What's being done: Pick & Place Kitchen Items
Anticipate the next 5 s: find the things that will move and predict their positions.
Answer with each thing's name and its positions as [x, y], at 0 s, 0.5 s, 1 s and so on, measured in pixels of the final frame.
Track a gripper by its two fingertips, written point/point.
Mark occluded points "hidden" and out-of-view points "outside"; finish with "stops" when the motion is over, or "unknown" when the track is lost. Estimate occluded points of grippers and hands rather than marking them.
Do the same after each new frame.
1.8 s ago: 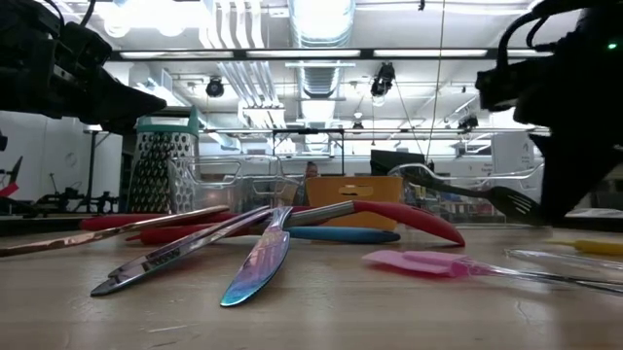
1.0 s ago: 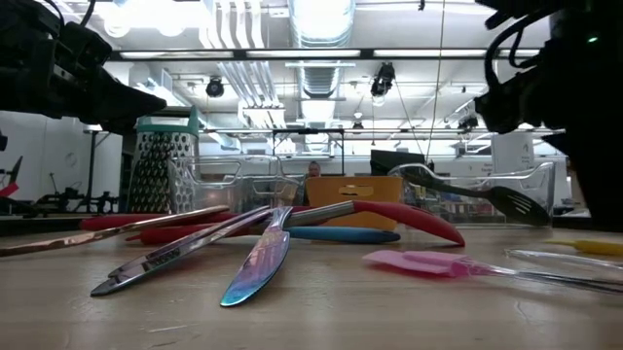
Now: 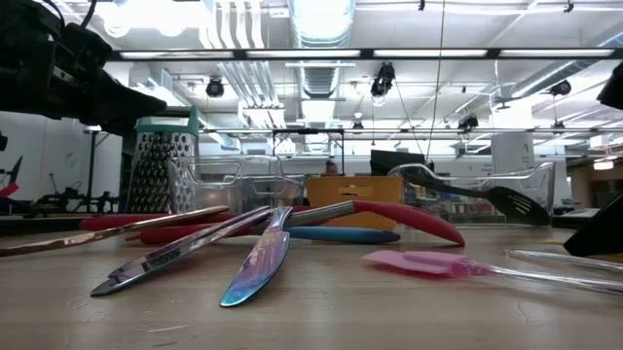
yellow silicone spatula: [596, 248] [596, 248] [594, 246] [604, 244] [604, 244] [604, 244] [604, 244] [589, 210] [574, 175] [541, 141] [431, 109]
robot's right gripper: [569, 254]/[581, 240] [579, 267]/[591, 258] [583, 238]/[583, 238] [572, 184]/[572, 184] [584, 214]/[591, 213] [584, 256]/[598, 254] [589, 266]/[591, 260] [587, 246]/[588, 245] [561, 183]/[561, 184] [490, 127]/[491, 127] [385, 90]/[386, 91]

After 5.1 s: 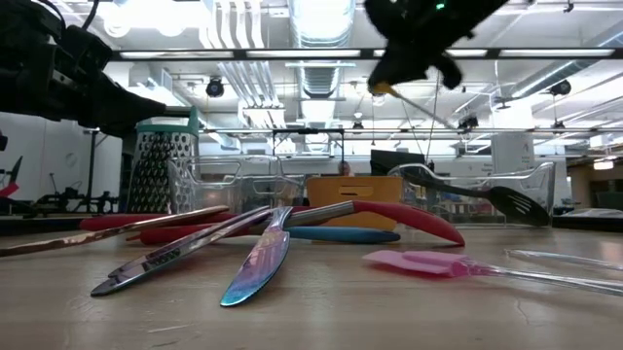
yellow silicone spatula: [409, 103] [378, 135] [348, 166] hidden hidden hidden hidden hidden hidden hidden hidden
pink spatula with clear handle: [487, 269] [487, 269] [487, 269] [487, 269] [487, 269] [487, 269] [487, 269] [486, 267] [483, 258] [480, 249] [456, 180]
robot's right gripper: [370, 86]/[371, 87] [324, 129]/[325, 129] [326, 158]/[329, 158] [324, 169]/[333, 170] [320, 147]/[334, 148] [337, 112]/[355, 124] [384, 134]/[404, 151] [391, 256]/[422, 243] [403, 308]/[423, 286] [414, 300]/[416, 297] [393, 183]/[396, 183]

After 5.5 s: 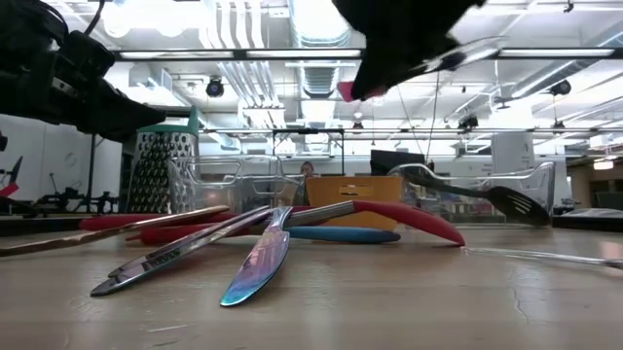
pink spatula with clear handle: [419, 71] [373, 125] [361, 149] [358, 152] [354, 156] hidden hidden hidden hidden hidden hidden
green utensil with clear handle: [555, 257] [555, 257] [555, 257] [555, 257] [555, 257] [555, 257] [555, 257] [555, 257] [551, 259] [547, 261] [535, 249]
robot's right gripper: [356, 99]/[359, 99] [340, 145]/[343, 145] [336, 166]/[338, 166] [331, 165]/[334, 165] [328, 165]/[337, 165] [331, 154]/[346, 151] [337, 133]/[354, 132] [421, 104]/[433, 116] outside/[601, 157] outside outside

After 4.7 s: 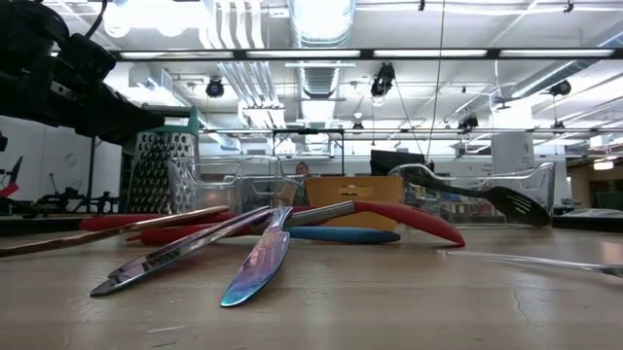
green utensil with clear handle: [545, 262] [531, 228] [521, 178] [451, 162] [382, 146] [358, 156] hidden hidden hidden hidden hidden
robot's right gripper: outside outside [620, 187]/[618, 187] [470, 129]/[472, 129] [389, 131]/[393, 131] [365, 157]/[368, 157] [359, 179]/[366, 178] [347, 177]/[366, 176] [343, 161]/[360, 161] [351, 125]/[351, 125] [412, 87]/[412, 87]

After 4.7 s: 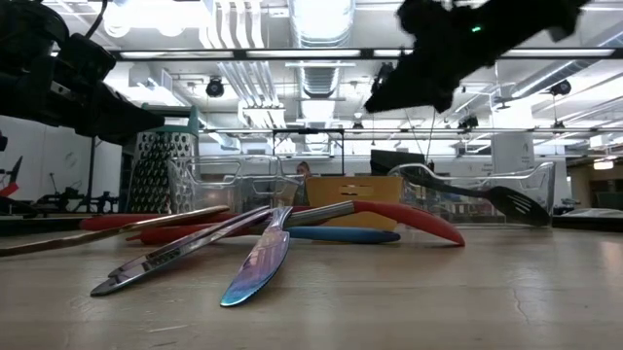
robot's left gripper: [158, 132]/[158, 132] [158, 132]/[158, 132] [158, 132]/[158, 132] [158, 132]/[158, 132] [158, 132]/[158, 132] [158, 132]/[158, 132] [158, 132]/[158, 132] [164, 111]/[164, 111] [164, 103]/[159, 86] [153, 73]/[140, 45] [158, 91]/[153, 76]
robot's right gripper: [366, 110]/[366, 110] [437, 71]/[437, 71] [476, 63]/[476, 63] [493, 63]/[492, 63] [516, 65]/[516, 65] stops

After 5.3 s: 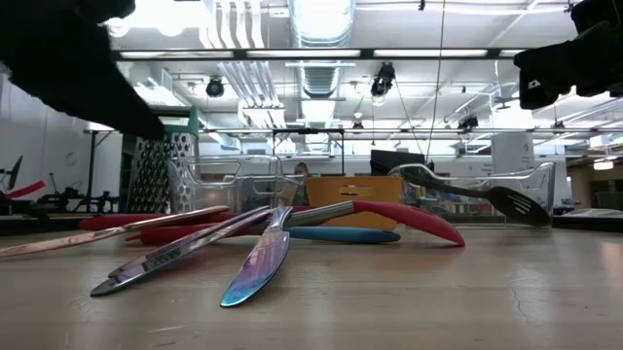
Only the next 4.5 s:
copper table knife: [111, 231] [111, 231] [111, 231] [111, 231] [111, 231] [118, 220] [126, 208] [149, 164] [176, 112] [203, 98]
robot's left gripper: [161, 128]/[164, 124] [156, 185]/[164, 190] [148, 203]/[157, 212] [139, 214]/[149, 224] [138, 225]/[146, 235] [140, 230]/[142, 232] [155, 209]/[157, 211] [177, 154]/[179, 154] [207, 93]/[211, 91] [226, 89]/[230, 88]

